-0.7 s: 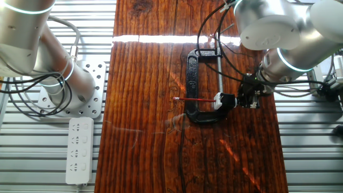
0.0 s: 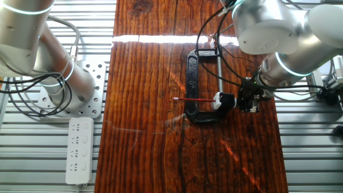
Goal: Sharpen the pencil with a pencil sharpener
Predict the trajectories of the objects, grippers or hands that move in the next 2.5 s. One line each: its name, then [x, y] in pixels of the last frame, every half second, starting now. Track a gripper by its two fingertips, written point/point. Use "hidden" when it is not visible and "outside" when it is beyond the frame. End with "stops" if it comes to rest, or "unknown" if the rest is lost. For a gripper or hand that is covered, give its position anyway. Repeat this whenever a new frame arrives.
gripper: [237, 106]/[238, 108] [237, 107]/[238, 109] [239, 103]/[241, 111] [245, 102]/[247, 109] [251, 103]/[251, 103] [253, 100]/[253, 100]

